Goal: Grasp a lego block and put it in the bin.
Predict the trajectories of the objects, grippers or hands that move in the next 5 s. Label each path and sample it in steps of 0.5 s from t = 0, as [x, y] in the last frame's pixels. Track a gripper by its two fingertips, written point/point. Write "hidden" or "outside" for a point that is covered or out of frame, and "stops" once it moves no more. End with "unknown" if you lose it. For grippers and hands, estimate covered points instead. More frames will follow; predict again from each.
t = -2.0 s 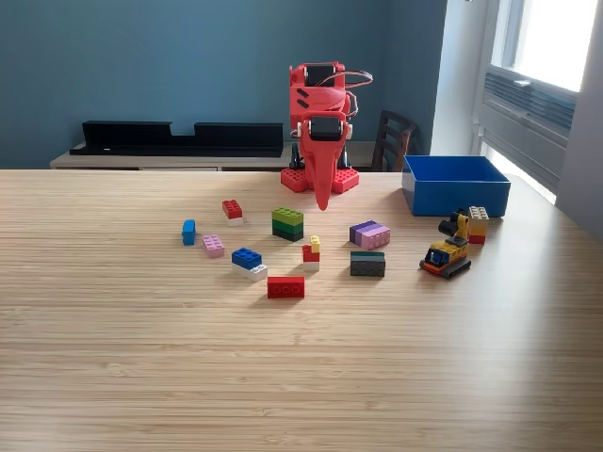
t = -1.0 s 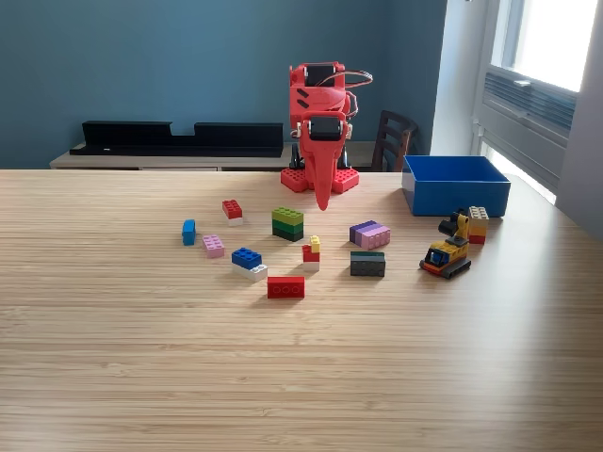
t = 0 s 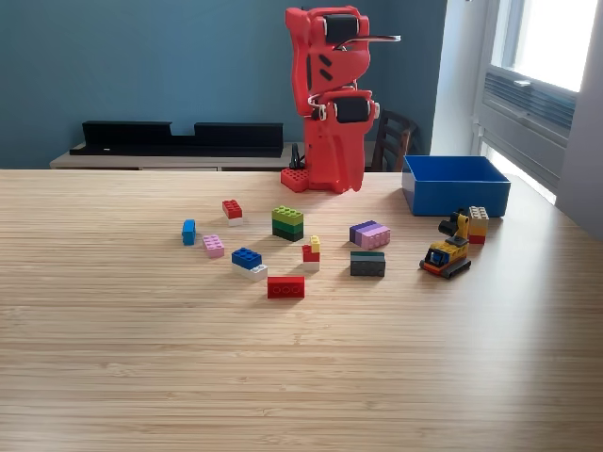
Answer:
yellow toy excavator: [448, 249] [448, 249] [448, 249] [448, 249] [448, 249] [448, 249] [448, 249] [449, 250] [436, 242] [456, 182] [477, 134]
gripper: [347, 194]/[352, 195] [399, 141]/[419, 128] [410, 166]/[433, 162] [417, 182]/[445, 184] [421, 224]/[454, 238] [417, 255]/[448, 276] [435, 265]/[461, 282] [441, 265]/[456, 275] [425, 257]/[438, 268] [444, 191]/[461, 195] [475, 148]/[495, 149]

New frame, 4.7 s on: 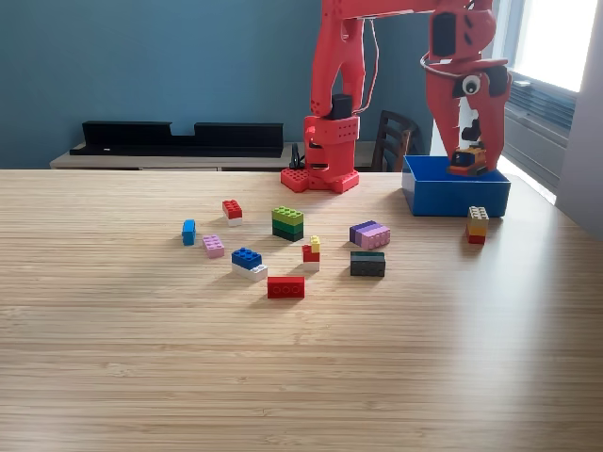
yellow toy excavator: [468, 153] [482, 121] [463, 126] [450, 145] [437, 165] [427, 180] stops
gripper: [459, 173]/[478, 176] [474, 141]/[494, 142] [456, 142]/[475, 145] [445, 147]/[473, 154] [464, 138]/[465, 138] [437, 139]/[437, 139] [423, 150]/[423, 150] [404, 158]/[404, 158] [339, 189]/[339, 189] [356, 207]/[359, 212] [367, 211]/[372, 219]

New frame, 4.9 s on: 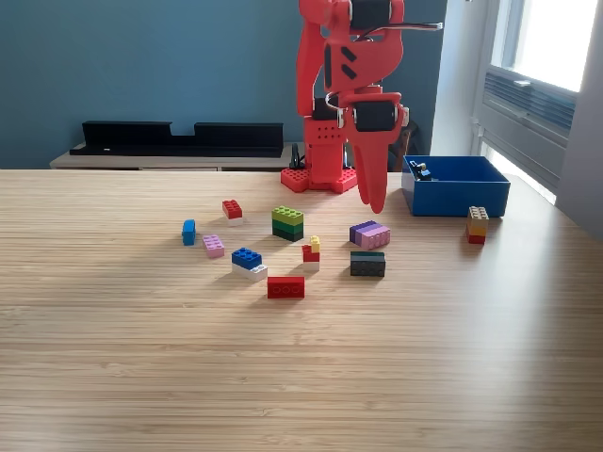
dark gray and green lego block: [367, 264] [367, 264] [367, 264] [368, 262] [364, 254] [385, 188] [439, 141] [459, 124] [462, 155] [464, 175] [463, 175]
gripper: [368, 209]/[372, 216] [368, 242]/[370, 258] [370, 266]/[371, 283] [372, 268]/[372, 275] [365, 263]/[366, 270] [391, 189]/[394, 190] [452, 136]/[463, 137] [456, 129]/[467, 130] [452, 151]/[464, 155] [457, 152]/[482, 159] [446, 161]/[446, 161]

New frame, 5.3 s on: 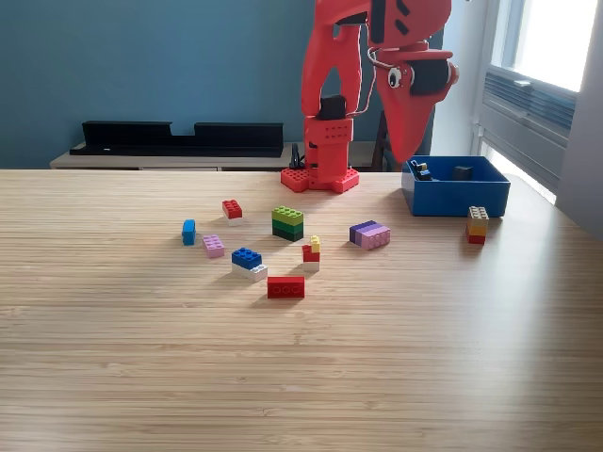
gripper: [402, 164]/[402, 164] [391, 164]/[391, 164] [385, 158]/[385, 158] [313, 164]/[313, 164] [255, 210]/[255, 210] [249, 222]/[221, 227] [267, 248]/[242, 257] [268, 258]/[243, 268] [254, 255]/[231, 263] [246, 254]/[230, 258] [244, 255]/[229, 260]

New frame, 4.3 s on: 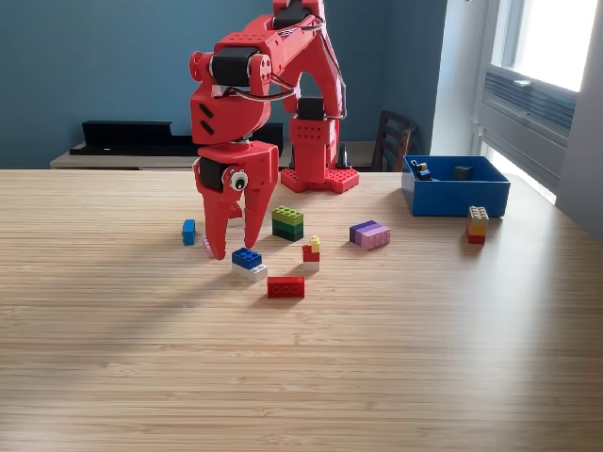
blue and white lego block: [249, 264] [249, 264] [249, 264] [250, 264] [257, 252] [295, 195] hidden hidden hidden hidden hidden
gripper: [246, 253]/[226, 260] [245, 254]/[230, 259] [244, 256]/[230, 261] [245, 262]/[238, 266] [252, 260]/[245, 265] [263, 204]/[257, 207] [402, 155]/[405, 156] [461, 145]/[469, 146] [461, 141]/[470, 142] [463, 142]/[485, 145] [404, 150]/[404, 150]

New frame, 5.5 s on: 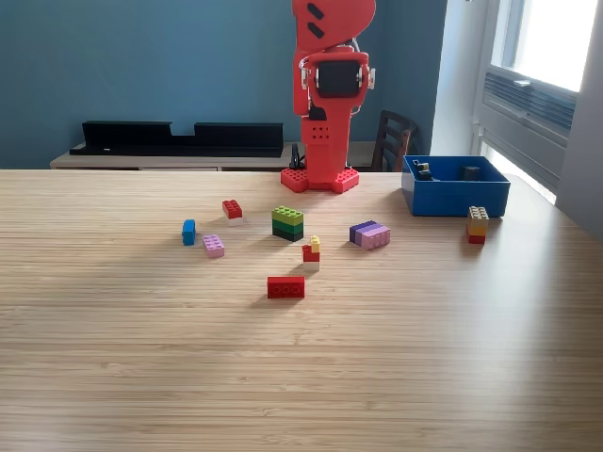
gripper: [339, 174]/[339, 174] [337, 182]/[337, 182] [329, 190]/[329, 190] [308, 200]/[308, 200] [308, 201]/[308, 201] [308, 201]/[308, 201] [313, 203]/[313, 203] [318, 217]/[312, 221] [319, 232]/[316, 249] [318, 238]/[322, 258] [321, 239]/[327, 258]

